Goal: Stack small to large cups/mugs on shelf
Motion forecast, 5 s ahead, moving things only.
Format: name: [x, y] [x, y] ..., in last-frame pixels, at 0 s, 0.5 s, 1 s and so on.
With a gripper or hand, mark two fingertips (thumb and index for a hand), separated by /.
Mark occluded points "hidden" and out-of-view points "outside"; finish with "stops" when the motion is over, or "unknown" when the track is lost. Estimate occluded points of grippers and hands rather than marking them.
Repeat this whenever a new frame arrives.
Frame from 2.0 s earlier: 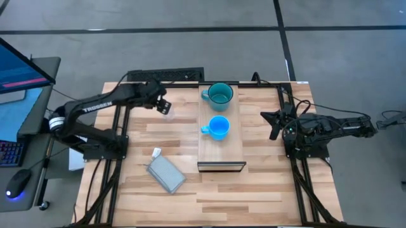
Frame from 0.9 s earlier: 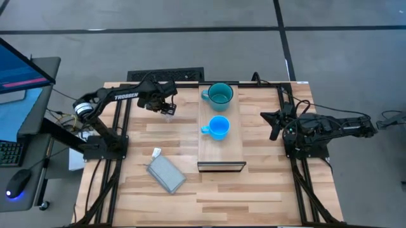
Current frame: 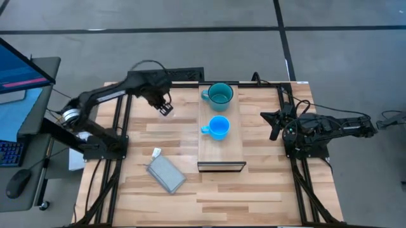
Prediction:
clear plastic cup: [170, 113] [177, 115] [194, 132] [209, 143] [215, 147] [217, 149] [218, 151] [218, 152] [219, 153] [216, 154] [211, 153]
robot's left gripper: [162, 105]/[162, 105] [172, 107]/[172, 107] [194, 121]/[194, 121] [210, 134]/[210, 134] [216, 140]/[216, 140] [217, 140]/[217, 140] [216, 141]/[216, 141] [217, 144]/[217, 145] [216, 145]/[216, 146] [214, 144]/[214, 145] [207, 145]/[207, 146]

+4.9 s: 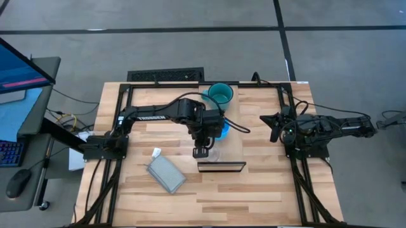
robot's left gripper: [207, 145]/[207, 146] [210, 144]/[210, 145] [212, 146]/[212, 146] [213, 143]/[213, 143] [208, 145]/[208, 145] [209, 144]/[209, 145] [209, 140]/[209, 140] [209, 142]/[209, 142] [209, 140]/[209, 143] [213, 138]/[213, 141] [209, 145]/[208, 147]

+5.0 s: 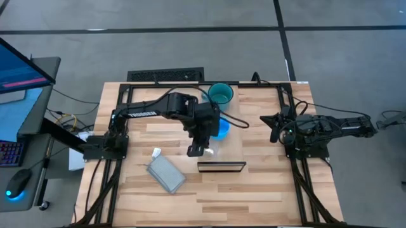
clear plastic cup: [208, 151] [208, 151] [208, 151] [208, 151] [208, 151] [211, 151] [214, 150] [218, 150] stops
hand on the right: outside outside outside outside outside outside outside outside outside [367, 44]/[364, 50] [357, 31]/[357, 37]
robot's left gripper: [209, 145]/[208, 147] [205, 127]/[205, 130] [196, 124]/[196, 127] [194, 139]/[194, 142] [191, 148]/[192, 150] [194, 147]/[195, 149] [189, 139]/[190, 141] [171, 116]/[172, 119] [164, 114]/[165, 116] [167, 107]/[168, 109] [162, 108]/[162, 110]
robot's right gripper: [260, 117]/[260, 117] [260, 118]/[260, 117] [260, 118]/[260, 117] [260, 118]/[260, 117] [260, 118]/[260, 117] [259, 118]/[260, 117] [260, 118]/[260, 117] [259, 118]/[259, 118] [260, 115]/[260, 115] [265, 107]/[265, 106] [261, 109]/[261, 108]

